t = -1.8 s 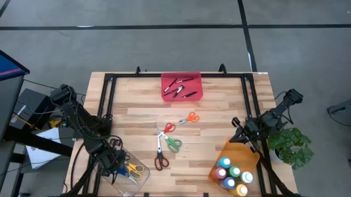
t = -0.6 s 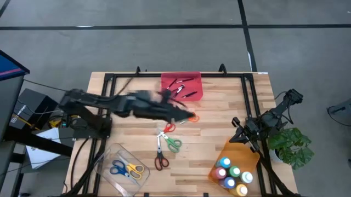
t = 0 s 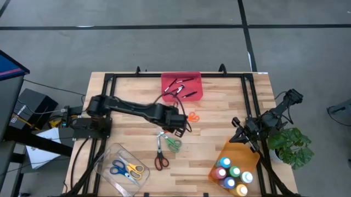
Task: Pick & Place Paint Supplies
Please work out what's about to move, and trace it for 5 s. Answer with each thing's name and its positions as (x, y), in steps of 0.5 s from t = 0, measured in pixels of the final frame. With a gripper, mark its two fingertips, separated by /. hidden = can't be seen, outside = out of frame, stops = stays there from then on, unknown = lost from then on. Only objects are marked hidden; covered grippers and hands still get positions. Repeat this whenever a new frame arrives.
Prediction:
green-handled scissors: (171, 142) (171, 142) (171, 142) (172, 142) (176, 142) (181, 142) (173, 145) (155, 154) (132, 171) (130, 175) (128, 177)
robot's left gripper: (170, 126)/(172, 127) (179, 133)/(180, 139) (181, 135)/(181, 143) (177, 137)/(176, 144) (177, 140)/(177, 141) (182, 138)/(182, 138) (190, 131)/(190, 132) (159, 150)/(159, 150) (138, 164)/(138, 164) (139, 171)/(139, 171) (135, 173)/(135, 174)

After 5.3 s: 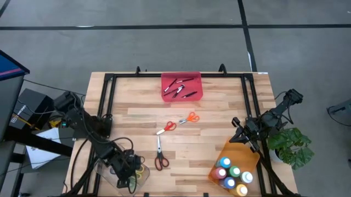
robot's left gripper: (134, 175)/(133, 176) (132, 177)/(132, 177) (131, 177)/(131, 178) (130, 178)/(129, 181) (150, 156)/(149, 160) (179, 139)/(179, 141) (172, 143)/(172, 144) (169, 132)/(173, 135) (163, 145)/(170, 147) (160, 146)/(167, 147) (155, 147)/(162, 147)

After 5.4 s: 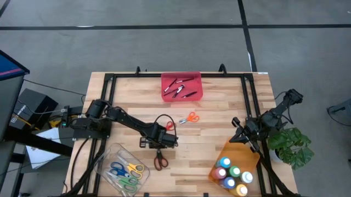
large black-and-red scissors: (160, 156) (163, 153) (166, 147) (143, 152) (129, 169) (118, 172) (119, 175) (120, 177) (125, 175) (130, 172) (134, 172)
robot's left gripper: (158, 145)/(160, 145) (162, 144)/(163, 144) (167, 136)/(168, 136) (144, 139)/(145, 139) (127, 159)/(129, 159) (114, 158)/(116, 158) (121, 163)/(123, 163) (119, 164)/(121, 164) (122, 164)/(124, 163) (127, 163)/(129, 162) (129, 162)/(132, 162)

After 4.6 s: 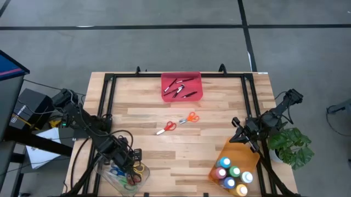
red-handled scissors: (167, 129) (167, 129) (167, 129) (167, 129) (167, 129) (167, 129) (167, 129) (167, 128) (168, 128) (173, 123) (149, 130)
robot's left gripper: (128, 162)/(131, 162) (129, 163)/(132, 162) (135, 162)/(140, 160) (169, 107)/(169, 107) (176, 106)/(178, 108) (163, 115)/(168, 119) (165, 117)/(171, 123) (165, 119)/(169, 124) (168, 122)/(168, 122) (172, 118)/(173, 118) (154, 123)/(154, 123)

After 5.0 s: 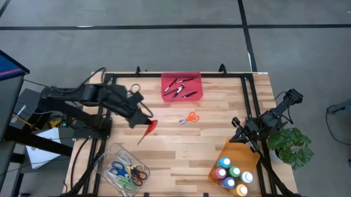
red-handled scissors: (149, 130) (135, 149) (129, 163) (127, 174) hidden hidden hidden (126, 178) stops
robot's left gripper: (154, 123)/(154, 123) (140, 141)/(140, 141) (132, 156)/(132, 156) (134, 168)/(134, 168) (133, 178)/(132, 178) (132, 174)/(131, 175) (132, 172)/(130, 179) (172, 114)/(174, 120) (192, 105)/(196, 110) (193, 111)/(196, 116) (195, 120)/(198, 124)

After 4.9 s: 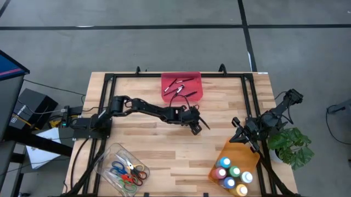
orange-handled scissors: hidden hidden (189, 124) (185, 132) (149, 153) (124, 170) (121, 172) (119, 172) hidden hidden (117, 172)
robot's left gripper: (196, 118)/(199, 122) (193, 123)/(195, 126) (194, 129)/(194, 129) (198, 132)/(198, 132) (150, 156)/(150, 156) (128, 171)/(128, 171) (130, 175)/(130, 175) (123, 175)/(123, 176) (126, 175)/(125, 181) (135, 147)/(134, 148) (113, 114)/(113, 114)

